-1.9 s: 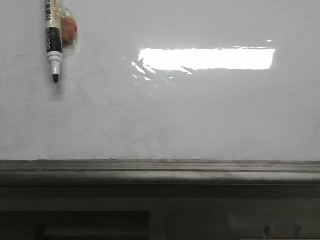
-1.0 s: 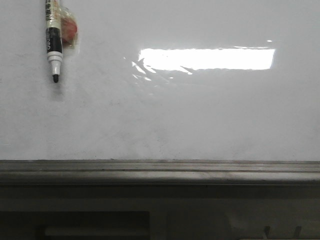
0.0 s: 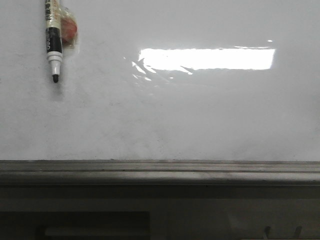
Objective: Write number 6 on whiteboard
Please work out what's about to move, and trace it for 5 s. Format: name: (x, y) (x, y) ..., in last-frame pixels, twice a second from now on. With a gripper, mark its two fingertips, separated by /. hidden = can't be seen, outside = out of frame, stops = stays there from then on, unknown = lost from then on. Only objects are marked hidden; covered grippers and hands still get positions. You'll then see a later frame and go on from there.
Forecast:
whiteboard marker with taped red magnet: (54, 24) (54, 24) (54, 24) (54, 23) (54, 22) (71, 39) (111, 42) (132, 34) (134, 33) (193, 1) (230, 0)
left gripper: outside outside (80, 22)/(36, 38) (74, 27)/(38, 38) (65, 36)/(42, 38) (60, 74)/(47, 57) (93, 83)/(84, 57) (117, 71)/(109, 45) (120, 67)/(107, 45) outside outside
right gripper: outside outside outside outside outside (273, 0)/(281, 14) (214, 0)/(225, 13) (161, 4)/(174, 20) (151, 8)/(164, 25) outside outside

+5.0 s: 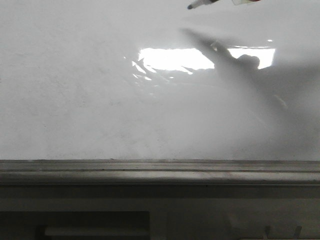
whiteboard marker with taped red magnet: (230, 0) (228, 38) (234, 43) (235, 29) (208, 33) (188, 12) (182, 17) (176, 21) (129, 9) (97, 14) (76, 25)
left gripper: outside outside outside outside outside outside outside outside (125, 28)/(113, 20) (98, 29)/(85, 29) (82, 42)/(67, 44)
right gripper: outside outside (251, 28)/(263, 37) (250, 15)/(263, 24) (231, 33)/(245, 43) outside outside outside (238, 2)/(247, 11) (269, 0)/(274, 14) (295, 0)/(293, 19)

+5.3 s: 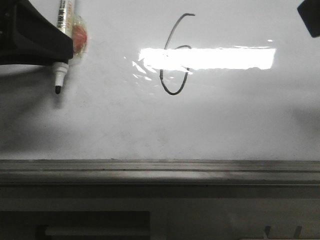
left gripper: (71, 49)/(56, 54) (83, 47)/(51, 60) outside outside outside outside outside outside outside outside outside

